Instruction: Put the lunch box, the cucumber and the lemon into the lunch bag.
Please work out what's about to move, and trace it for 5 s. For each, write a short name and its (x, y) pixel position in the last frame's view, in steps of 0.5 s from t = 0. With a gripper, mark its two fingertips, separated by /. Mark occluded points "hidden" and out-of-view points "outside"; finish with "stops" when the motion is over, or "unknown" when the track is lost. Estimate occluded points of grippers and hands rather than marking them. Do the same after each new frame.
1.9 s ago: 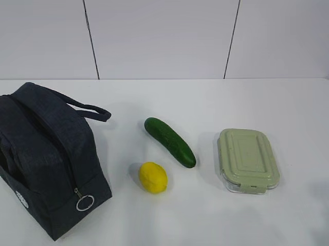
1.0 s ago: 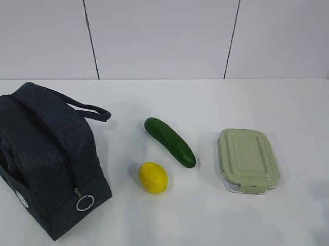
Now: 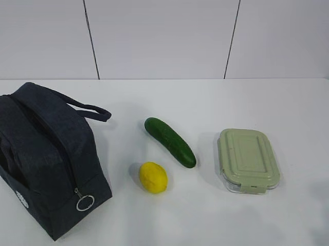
robot's right gripper: outside outside outside outside (321, 133)/outside (274, 123)/(299, 130) (277, 123)/(292, 135) (271, 133)/(284, 143) (265, 143)/(277, 154) (260, 146)/(270, 158) (259, 142)/(269, 154)

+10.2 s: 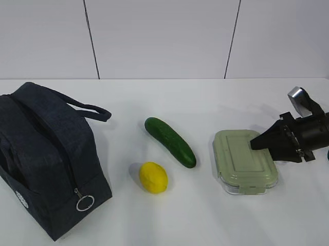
dark blue lunch bag: (52, 160) (52, 160) (52, 160) (52, 160) (52, 159) (51, 158) (50, 158) (50, 158) (51, 156) (62, 161) (73, 160)
green-lidded lunch box: (246, 162) (247, 157) (247, 157) (247, 157) (247, 157) (247, 157) (247, 157) (247, 157) (247, 157) (249, 152) (249, 141)
robot's left gripper: outside outside outside outside outside outside outside outside (0, 111)/(1, 110) (31, 109)/(31, 109) (42, 103)/(43, 103)
robot's right gripper: (255, 145)/(263, 154) (256, 140)/(264, 149) (256, 140)/(264, 149) (256, 140)/(264, 149) (256, 140)/(264, 149) (256, 140)/(264, 149) (256, 140)/(264, 149) (256, 140)/(264, 149) (256, 140)/(264, 149) (258, 135)/(266, 144) (262, 125)/(272, 136)

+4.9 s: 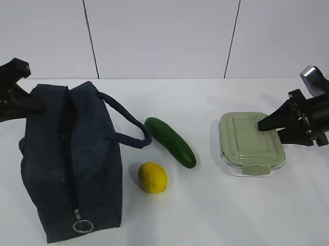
dark blue lunch bag: (74, 161) (69, 155) (62, 156) (68, 154) (75, 152) (79, 151) (74, 150) (73, 137) (100, 131) (87, 124) (79, 117)
green-lidded lunch box: (252, 144) (236, 122) (194, 84) (170, 88) (145, 93) (125, 98) (121, 105) (127, 106) (123, 109) (108, 105) (99, 94)
yellow lemon: (153, 177) (153, 177) (153, 177) (153, 177) (153, 177) (153, 177) (153, 177) (155, 174) (164, 173) (166, 167) (166, 167)
robot's left gripper: (43, 109)/(43, 109) (48, 96)/(48, 96) (45, 100)/(46, 100) (57, 85)/(58, 85) (62, 89)/(63, 89) (72, 88)/(72, 88) (75, 87)/(75, 87) (84, 78)/(84, 78) (101, 69)/(101, 69) (101, 66)/(102, 65) (102, 58)/(102, 58)
robot's right gripper: (261, 127)/(270, 137) (249, 107)/(259, 119) (207, 64)/(217, 79) (196, 49)/(207, 65) (159, 67)/(172, 82) (143, 68)/(156, 84) (138, 80)/(152, 95) (142, 84)/(157, 95) (128, 88)/(144, 99) (112, 85)/(128, 97) (106, 67)/(120, 83)

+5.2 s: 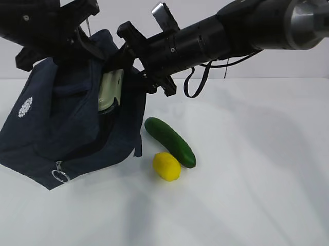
dark blue lunch bag: (75, 114) (93, 120) (107, 124) (104, 132) (84, 136) (74, 139) (75, 139) (76, 138) (78, 137) (78, 137) (80, 136)
green-lidded lunch box: (95, 88) (100, 99) hidden (105, 147) (86, 150) hidden hidden hidden (77, 154) (78, 153) (81, 151)
green cucumber: (170, 142) (170, 142) (172, 141) (177, 139) (173, 142) (173, 141) (174, 140) (174, 141) (174, 141) (184, 121) (186, 81)
yellow lemon: (167, 167) (167, 167) (164, 168) (158, 170) (162, 168) stops
robot's left gripper: (102, 58)/(103, 58) (104, 58)/(104, 58) (104, 61)/(104, 60) (86, 65)/(86, 65) (56, 79)/(56, 79) (48, 85)/(48, 85) (48, 83)/(48, 83) (48, 81)/(49, 81) (49, 81)/(49, 81) (49, 81)/(49, 80) (50, 78)/(50, 78)
robot's right gripper: (105, 67)/(120, 82) (105, 84)/(121, 96) (98, 88)/(117, 100) (96, 86)/(119, 100) (146, 92)/(169, 89) (177, 101)/(194, 91) (180, 136)/(192, 123) (176, 145)/(187, 132) (174, 146)/(183, 135) (179, 134)/(186, 125) (195, 85)/(207, 78)

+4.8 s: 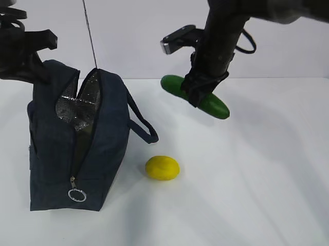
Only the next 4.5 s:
dark blue lunch bag: (79, 136) (83, 134) (84, 134) stops
green-lidded lunch box: (79, 153) (84, 149) (84, 149) stops
green cucumber: (195, 97) (171, 58) (123, 69) (109, 92) (96, 116) hidden hidden hidden hidden hidden
robot's left gripper: (49, 80)/(49, 80) (53, 74)/(53, 74) (53, 73)/(54, 73) (56, 72)/(56, 72) stops
robot's right gripper: (194, 106)/(202, 98) (172, 62)/(187, 61) (122, 70)/(141, 73) (99, 86)/(119, 90) (90, 101)/(116, 107) (97, 89)/(124, 90) (126, 59)/(153, 55) (164, 117)/(186, 105) (168, 157)/(181, 137) (165, 165)/(174, 143)

